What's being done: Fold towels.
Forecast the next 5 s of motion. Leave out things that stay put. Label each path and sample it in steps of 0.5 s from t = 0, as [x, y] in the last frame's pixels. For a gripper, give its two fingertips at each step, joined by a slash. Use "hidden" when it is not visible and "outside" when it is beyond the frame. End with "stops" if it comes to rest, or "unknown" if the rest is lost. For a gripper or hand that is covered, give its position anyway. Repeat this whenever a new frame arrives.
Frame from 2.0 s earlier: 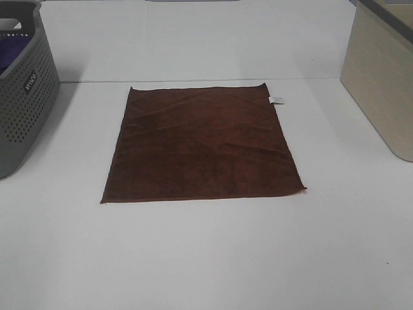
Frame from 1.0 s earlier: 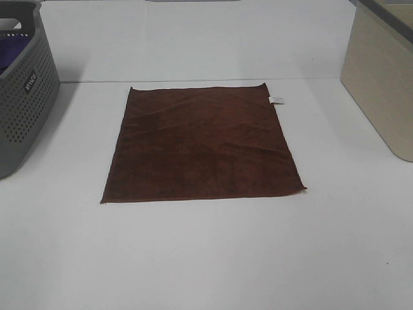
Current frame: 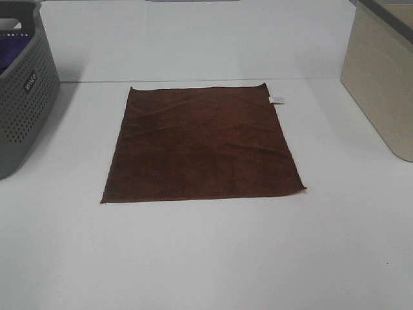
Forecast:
left gripper: outside outside outside outside outside outside [63, 143]/[35, 151] [89, 157]/[54, 165] [114, 165]/[79, 180] [129, 162]/[101, 185] [156, 165]/[127, 190]
right gripper: outside outside outside outside outside outside [368, 149]/[410, 155] [340, 150]/[383, 159] [312, 157]/[351, 173] [299, 165]/[331, 185] [273, 167]/[300, 188]

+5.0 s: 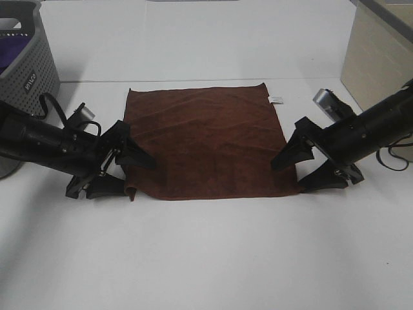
brown towel: [205, 145] [204, 143] [201, 159] [201, 184] [196, 160] [192, 148] [193, 148] [194, 148] [206, 147] stops
left gripper: [156, 165]/[127, 190] [146, 185]/[139, 189] [136, 212]/[130, 216] [125, 240]/[118, 244] [131, 172]/[126, 176] [136, 123]/[128, 128] [145, 124]/[128, 132] [155, 126]/[129, 137] [152, 121]/[114, 134] [130, 126]/[93, 146] [152, 134]/[136, 141]
right gripper: [273, 167]/[300, 188] [280, 186]/[284, 190] [287, 198]/[291, 203] [304, 234]/[309, 239] [286, 165]/[290, 170] [266, 128]/[273, 133] [256, 125]/[275, 133] [246, 121]/[277, 133] [254, 124]/[294, 136] [271, 131]/[314, 140] [279, 137]/[324, 144]

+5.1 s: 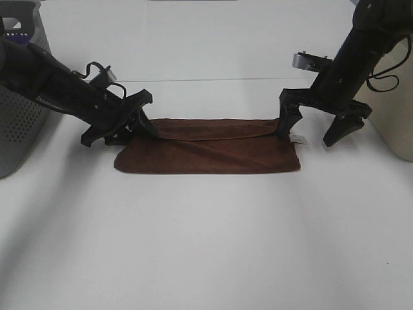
brown towel: [206, 147] [176, 140] [186, 133] [208, 139] [210, 140] [211, 139] [211, 139] [211, 139] [222, 140] [232, 140] [233, 140]
left gripper: [158, 136]/[148, 139] [122, 120]/[117, 122] [168, 93]/[164, 95] [229, 109]/[221, 114] [239, 104]/[208, 120] [188, 87]/[153, 102] [165, 81]/[130, 95] [165, 84]/[130, 98] [165, 88]/[130, 103] [148, 71]/[109, 80] outside
right gripper: [281, 138]/[327, 145] [280, 139]/[327, 145] [280, 139]/[327, 145] [279, 139]/[326, 145] [273, 135]/[319, 144] [229, 89]/[262, 115] [210, 83]/[237, 115] [210, 105]/[236, 134] [227, 122]/[263, 138] [248, 93]/[289, 108] [309, 41]/[367, 52]

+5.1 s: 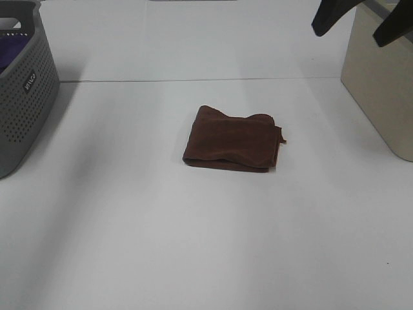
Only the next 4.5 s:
right gripper: [318, 34]/[378, 44] [368, 62]/[412, 68] outside outside outside outside outside outside outside outside

